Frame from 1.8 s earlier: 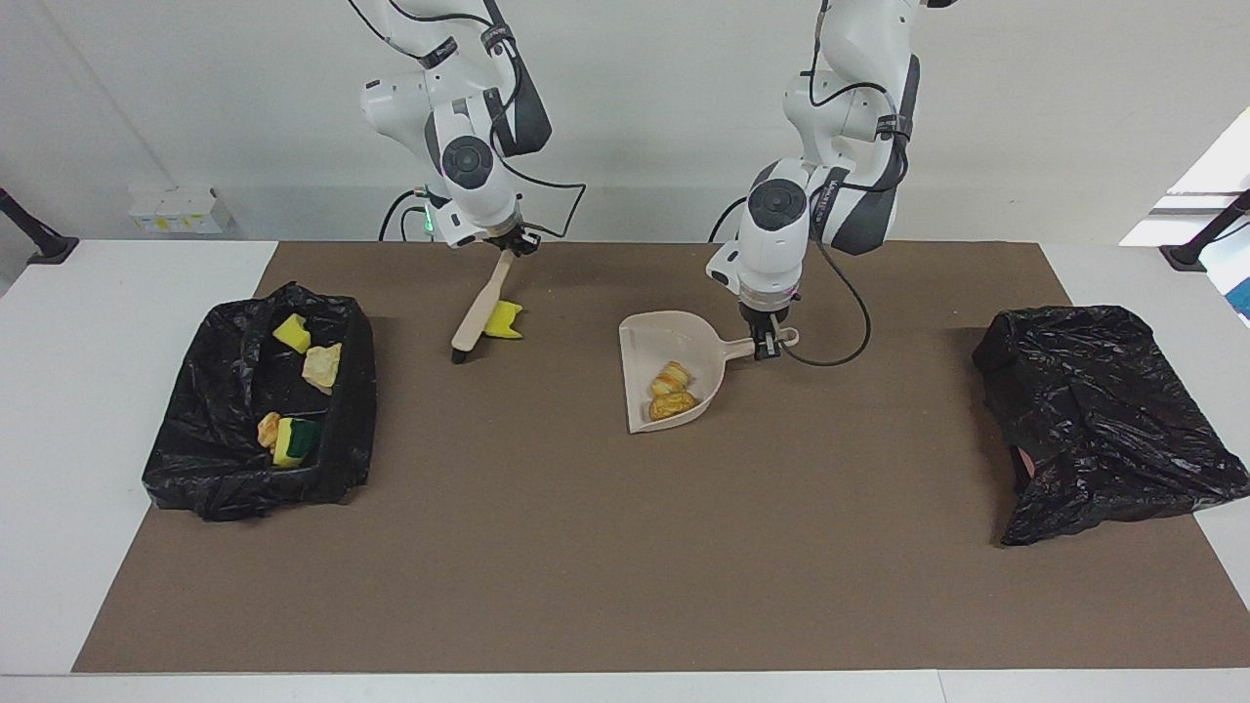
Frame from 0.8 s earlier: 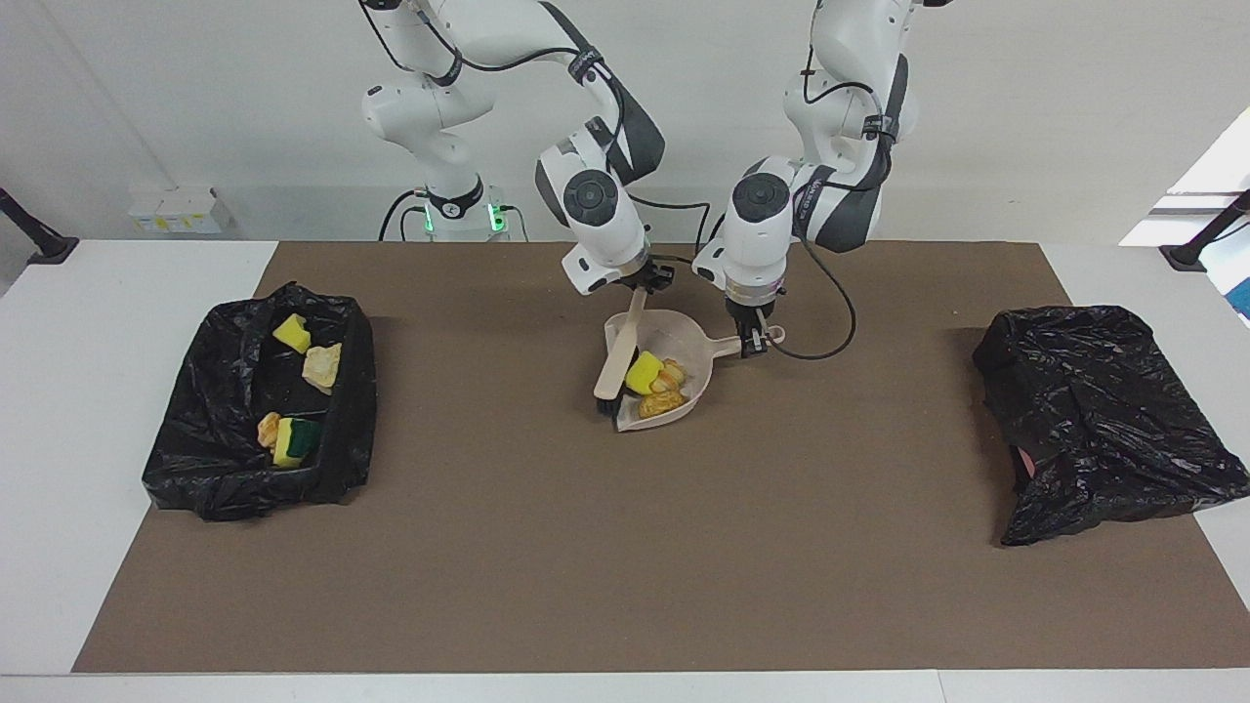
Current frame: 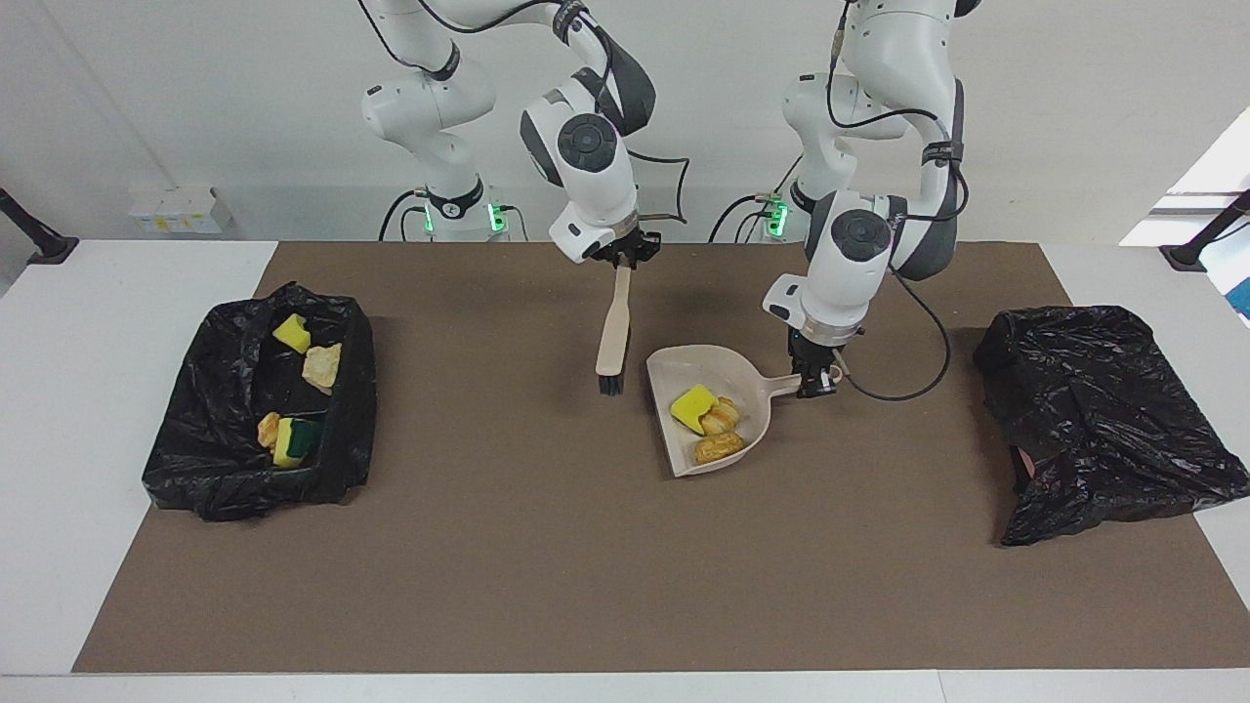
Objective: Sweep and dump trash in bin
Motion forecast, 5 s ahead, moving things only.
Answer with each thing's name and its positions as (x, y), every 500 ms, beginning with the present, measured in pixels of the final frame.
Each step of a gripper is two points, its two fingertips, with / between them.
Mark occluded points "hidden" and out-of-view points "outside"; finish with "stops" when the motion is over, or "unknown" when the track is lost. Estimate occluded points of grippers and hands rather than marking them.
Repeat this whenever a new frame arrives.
beige hand brush: (615, 328) (633, 309) (644, 302) stops
beige dustpan: (717, 406) (775, 414) (885, 409) (1003, 388) (1105, 363) (1153, 364) (1173, 364) (1188, 346) (1183, 333) (1101, 351) (990, 375)
yellow sponge piece: (693, 406) (750, 414) (859, 409) (975, 386) (1072, 358) (1112, 361) (1105, 375) (1104, 380) (1111, 380) hidden (1111, 381)
striped croissant: (721, 416) (777, 424) (890, 419) (1009, 398) (1106, 372) (1149, 373) (1135, 393) (1124, 420) (1129, 430) stops
golden brown bread piece: (717, 447) (779, 459) (897, 454) (1017, 431) (1110, 403) (1152, 405) (1136, 424) (1115, 448) (1101, 459) stops
robot's left gripper: (794, 380)/(800, 395) (855, 386)/(863, 402) (956, 385)/(968, 401) (1089, 359)/(1101, 375) (1225, 326)/(1237, 342) outside outside outside outside (1209, 264)/(1226, 281) (1062, 278)/(1084, 289)
robot's right gripper: (619, 266)/(633, 266) (626, 249)/(639, 248) (646, 244)/(658, 244) (636, 246)/(648, 246) (633, 249)/(646, 250) (620, 253)/(663, 253) (576, 282)/(628, 284) (487, 345)/(546, 335) (401, 319)/(470, 305) (369, 266)/(439, 269) (368, 253)/(437, 259)

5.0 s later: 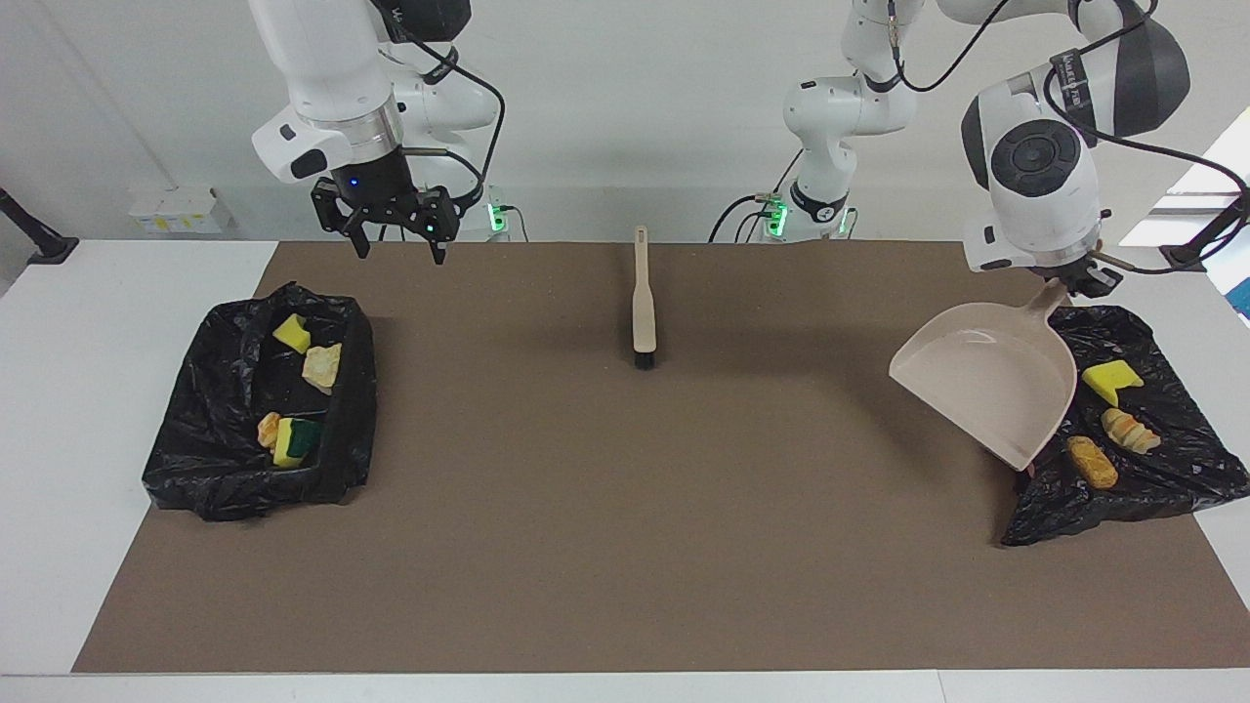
beige dustpan: (990, 375) (902, 374) (785, 355) (714, 368) (655, 403) (648, 421) stops
robot's left gripper: (1062, 278)/(1084, 289) (939, 278)/(960, 284) (789, 258)/(808, 261) (701, 274)/(721, 277) (646, 325)/(663, 328) (635, 347)/(652, 349) (643, 350)/(682, 353) (711, 365)/(764, 360) (820, 393)/(870, 384) (896, 374)/(956, 371) (911, 365)/(973, 367)
robot's right gripper: (368, 253)/(437, 259) (369, 246)/(438, 253) (364, 252)/(434, 256) (349, 254)/(418, 259) stops

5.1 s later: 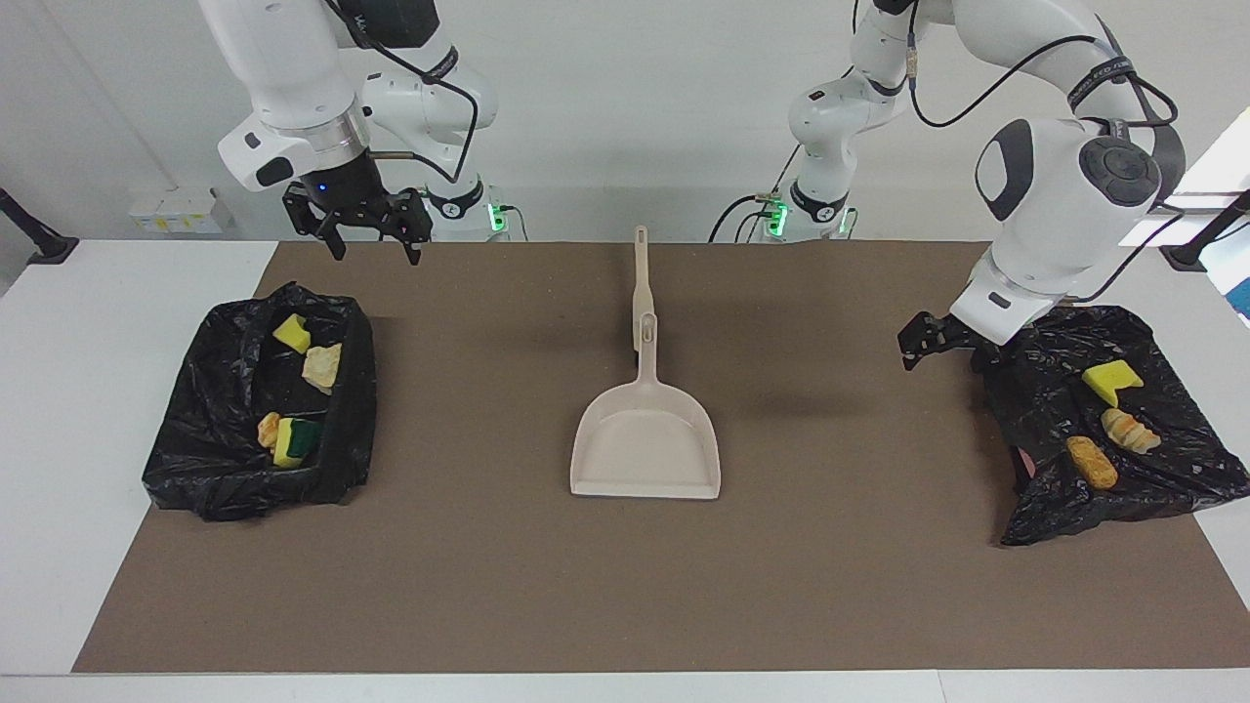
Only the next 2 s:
robot's left gripper: (911, 364)/(973, 366) (922, 352)/(988, 352) (928, 303)/(999, 304) (942, 281)/(1011, 281) (935, 278)/(1003, 280)

